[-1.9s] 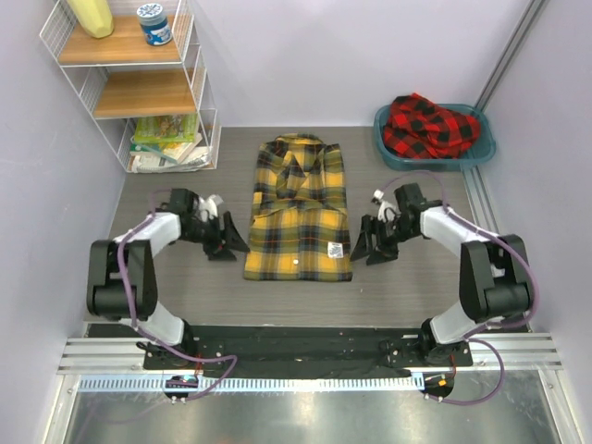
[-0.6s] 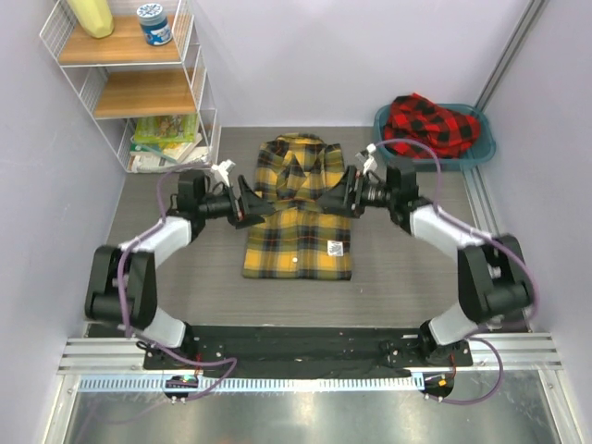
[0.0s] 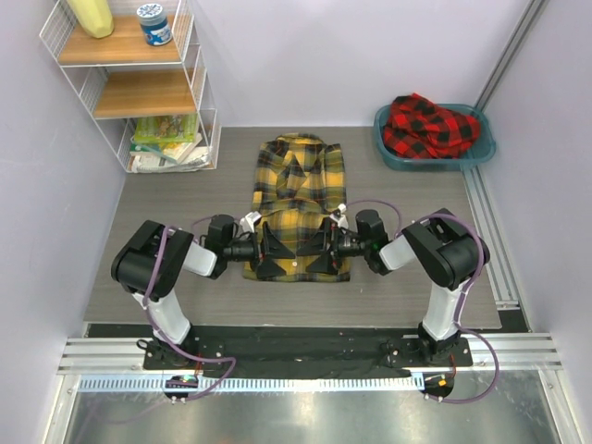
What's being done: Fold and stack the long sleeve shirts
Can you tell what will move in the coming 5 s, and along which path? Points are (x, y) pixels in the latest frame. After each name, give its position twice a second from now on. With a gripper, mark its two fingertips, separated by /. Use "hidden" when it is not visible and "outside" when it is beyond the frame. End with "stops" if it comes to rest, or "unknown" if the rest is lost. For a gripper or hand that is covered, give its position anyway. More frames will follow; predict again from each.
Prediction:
yellow plaid long sleeve shirt: (298, 211) (297, 212) (297, 212) (298, 220) (300, 233) (300, 233) (300, 233) (303, 236) (304, 238) (304, 238) (309, 246)
robot's left gripper: (285, 271)/(293, 255) (263, 270)/(273, 255) (277, 205)/(286, 198) (266, 221)/(274, 210) (245, 209)/(268, 221) (277, 283)/(275, 313) (293, 301)/(289, 315) (298, 319)/(298, 319) (291, 308)/(288, 330) (304, 299)/(302, 317) (309, 313)/(309, 313)
robot's right gripper: (299, 254)/(308, 269) (323, 265)/(335, 274) (312, 206)/(322, 210) (309, 211)/(319, 216) (317, 215)/(327, 216) (293, 240)/(296, 240) (294, 245)/(296, 244) (298, 252)/(300, 251) (299, 238)/(302, 237) (305, 259)/(306, 259) (306, 261)/(309, 262)

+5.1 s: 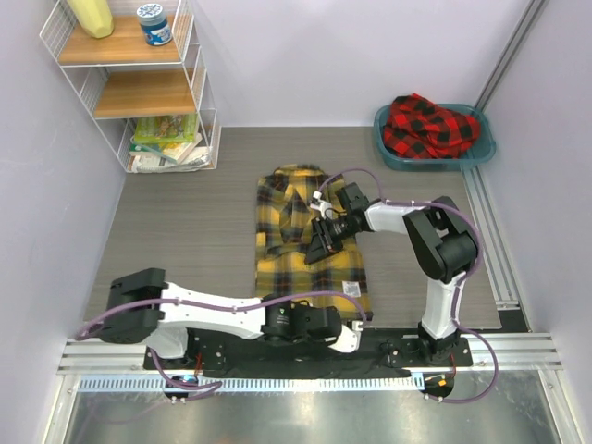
yellow plaid long sleeve shirt: (310, 247) (313, 255) (313, 260) (310, 264) (311, 275) (316, 291) (318, 300) (321, 297) (318, 284) (315, 277) (313, 275)
robot's left gripper: (310, 315)/(310, 316) (312, 330)/(312, 331) (318, 265)/(318, 266) (299, 251)/(299, 252) (310, 281)/(309, 284) (311, 273)/(309, 286) (306, 278)/(307, 290) (310, 283)/(310, 283) (307, 254)/(307, 254) (306, 242)/(306, 242) (297, 223)/(297, 234)
robot's right gripper: (306, 260)/(309, 260) (305, 214)/(309, 211) (308, 226)/(311, 224) (308, 229)/(310, 228) (309, 257)/(311, 256) (312, 227)/(317, 223) (312, 241)/(318, 238) (314, 243)/(318, 240) (315, 242)/(317, 241) (314, 238)/(317, 236) (329, 209)/(338, 206)

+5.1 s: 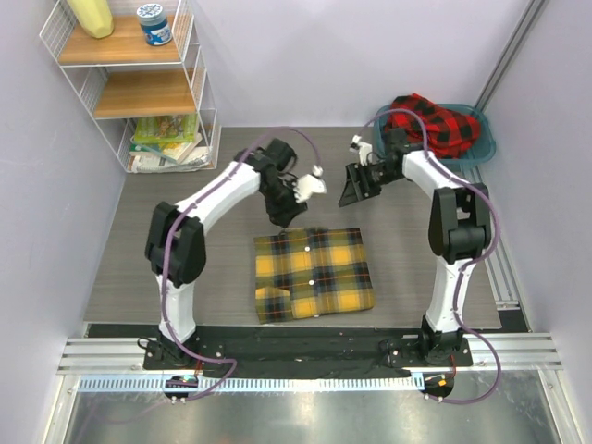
yellow plaid long sleeve shirt: (313, 275) (313, 275) (313, 275) (312, 268) (309, 256) (308, 252) (308, 252) (309, 252) (311, 253) (318, 256) (319, 262)
robot's left gripper: (285, 214)/(287, 226) (267, 225)/(275, 234) (266, 236)/(274, 243) (270, 232)/(270, 232) (268, 226)/(269, 226) (247, 193)/(267, 203) (278, 253)/(292, 257) (279, 275)/(293, 265) (279, 235)/(290, 234) (282, 235)/(293, 227) (249, 245)/(261, 236)
robot's right gripper: (338, 206)/(349, 202) (344, 227)/(355, 218) (347, 243)/(355, 234) (353, 236)/(353, 236) (349, 227)/(349, 227) (348, 198)/(369, 189) (317, 264)/(329, 266) (327, 270)/(340, 282) (332, 245)/(345, 250) (326, 228)/(341, 232) (286, 241)/(296, 228)

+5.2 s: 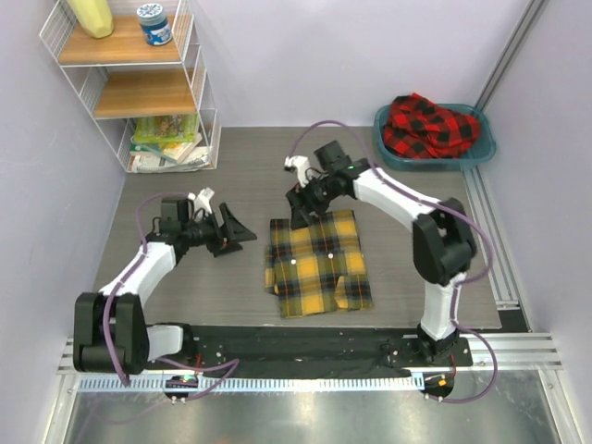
yellow plaid long sleeve shirt: (318, 265) (318, 265) (316, 262) (292, 249) (257, 230) (241, 225) (252, 240) (257, 243) (271, 253) (271, 253) (277, 260)
robot's left gripper: (242, 247)/(255, 236) (256, 273)/(266, 263) (273, 269)/(283, 258) (275, 251)/(276, 251) (213, 183)/(213, 184) (263, 251)/(264, 252) (291, 225)/(306, 245) (223, 265)/(225, 274) (327, 282)/(332, 292) (239, 203)/(252, 209) (236, 252)/(239, 253)
robot's right gripper: (292, 228)/(304, 213) (313, 265)/(319, 262) (309, 261)/(315, 259) (305, 252)/(314, 251) (337, 222)/(348, 222) (344, 238)/(355, 241) (344, 242)/(356, 245) (343, 242)/(354, 246) (355, 224)/(366, 227) (328, 269)/(340, 270) (328, 258)/(328, 258)

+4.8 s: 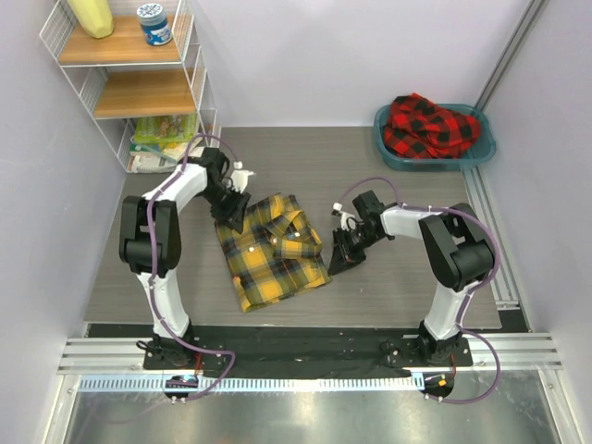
yellow plaid long sleeve shirt: (271, 253) (285, 270) (285, 270) (285, 270) (287, 271) (287, 271) (287, 271) (287, 271) (293, 267) (293, 257) (291, 253)
robot's left gripper: (235, 229)/(243, 232) (250, 282)/(255, 288) (236, 236)/(246, 243) (246, 275)/(249, 277) (242, 254)/(252, 262) (242, 229)/(254, 239) (241, 230)/(254, 239) (243, 235)/(247, 238) (248, 231)/(248, 231) (248, 231)/(248, 231) (221, 174)/(251, 189)
robot's right gripper: (329, 273)/(331, 273) (327, 224)/(328, 224) (343, 226)/(347, 225) (334, 253)/(337, 253) (333, 224)/(339, 222) (330, 245)/(339, 244) (328, 245)/(332, 245) (333, 242)/(333, 242) (346, 238)/(346, 238) (342, 231)/(342, 231) (351, 192)/(373, 190)

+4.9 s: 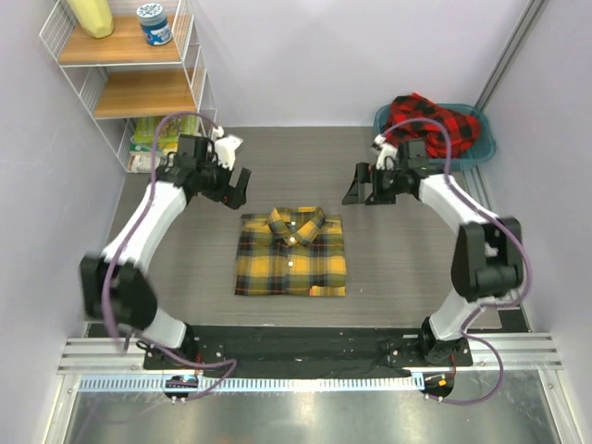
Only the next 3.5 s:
yellow plaid long sleeve shirt: (291, 253) (291, 253) (296, 231) (279, 188) (274, 167) (273, 158) (274, 155) (275, 152)
robot's left gripper: (220, 188)/(246, 201) (263, 243)/(293, 253) (269, 257)/(299, 264) (251, 196)/(277, 205) (243, 174)/(267, 183) (241, 169)/(267, 178) (259, 191)/(286, 201) (270, 184)/(297, 191)
robot's right gripper: (343, 203)/(365, 203) (355, 205)/(379, 203) (357, 215)/(381, 214) (363, 213)/(387, 215) stops

